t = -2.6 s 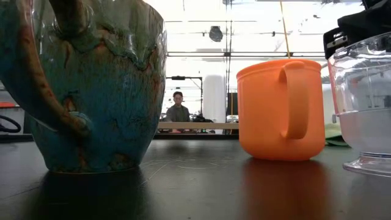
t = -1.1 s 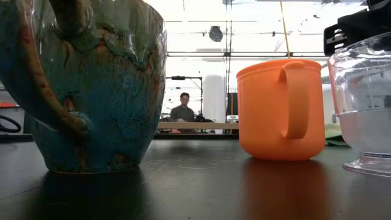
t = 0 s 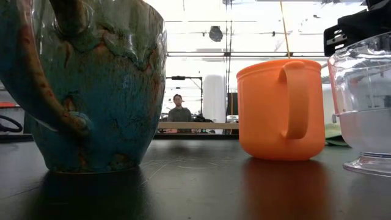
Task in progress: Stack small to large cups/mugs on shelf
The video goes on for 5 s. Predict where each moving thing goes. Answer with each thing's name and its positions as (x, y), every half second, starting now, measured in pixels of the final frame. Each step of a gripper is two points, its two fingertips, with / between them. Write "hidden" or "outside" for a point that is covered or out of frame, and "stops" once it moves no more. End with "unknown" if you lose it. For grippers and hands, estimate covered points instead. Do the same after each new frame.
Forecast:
teal and green glazed ceramic mug: (89, 79) (89, 79) (89, 79) (89, 79) (89, 79) (89, 79) (89, 78) (91, 78) (113, 42) (145, 20) (158, 19)
left gripper: outside outside (131, 33)/(154, 9) (123, 49)/(140, 26) (116, 64)/(125, 47) (113, 73)/(115, 63) (112, 71)/(113, 66) (114, 68)/(115, 64) (126, 35)/(128, 30) (148, 15)/(150, 11) (158, 14)/(159, 11)

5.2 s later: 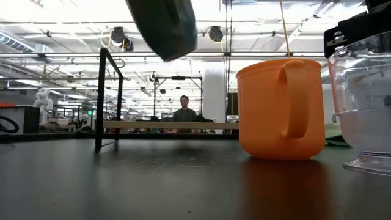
teal and green glazed ceramic mug: (161, 20) (143, 55) (142, 59) (149, 70) (147, 86) (148, 85) (150, 85) (153, 85) (154, 89) (150, 94) (151, 94)
left gripper: (161, 15)/(162, 12) (141, 48)/(142, 46) (139, 52)/(141, 50) (147, 63)/(149, 61) (146, 79)/(148, 78) (147, 78)/(149, 76) (147, 78)/(149, 76) (149, 78)/(150, 77) (149, 83)/(151, 81) (146, 87)/(148, 86) (145, 87)/(150, 85)

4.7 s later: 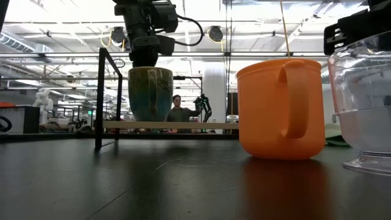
left gripper: (146, 87)/(148, 86) (144, 87)/(152, 85) (151, 65)/(161, 68) (135, 34)/(151, 33) (115, 11)/(135, 3) (93, 27)/(105, 6) (82, 58)/(103, 32) (78, 70)/(102, 43) (77, 73)/(101, 47) stops
right gripper: (326, 55)/(345, 45) (326, 55)/(345, 45) (326, 55)/(345, 45) (326, 55)/(345, 45) (326, 56)/(345, 45) (326, 55)/(345, 45) (325, 54)/(344, 42) (322, 47)/(340, 33) (310, 34)/(324, 17) (293, 28)/(301, 13) (274, 36)/(275, 32)

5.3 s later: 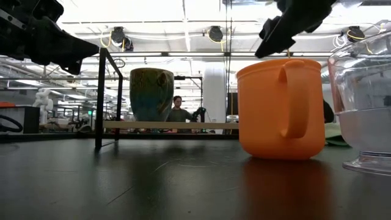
orange plastic mug: (281, 110) (281, 110) (281, 110) (281, 110) (281, 110) (290, 108) (298, 102) (278, 75) (253, 57) (235, 50) (218, 47)
clear footed plastic cup: (370, 103) (370, 103) (370, 103) (370, 103) (370, 103) (374, 104) (381, 101) (389, 95) stops
right gripper: (261, 46)/(257, 56) (261, 55)/(262, 64) (262, 64)/(268, 72) (262, 73)/(273, 79) (261, 79)/(278, 90) (265, 84)/(277, 89) (270, 84)/(276, 86) (258, 60)/(263, 62) (242, 46)/(246, 47) (230, 42)/(233, 43) (217, 41)/(221, 42)

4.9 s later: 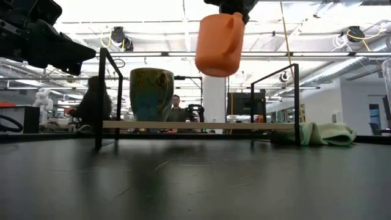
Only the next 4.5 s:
orange plastic mug: (220, 45) (211, 59) (204, 71) (206, 76) (210, 86) (209, 95) (208, 96) (207, 96) (206, 97) (203, 100)
right gripper: (219, 38)/(222, 40) (210, 52)/(213, 53) (203, 65)/(206, 65) (205, 70)/(208, 71) (205, 79)/(208, 79) (203, 89)/(206, 89) (203, 89)/(206, 90) (203, 89)/(206, 90) (201, 90)/(204, 91) (198, 92)/(201, 93)

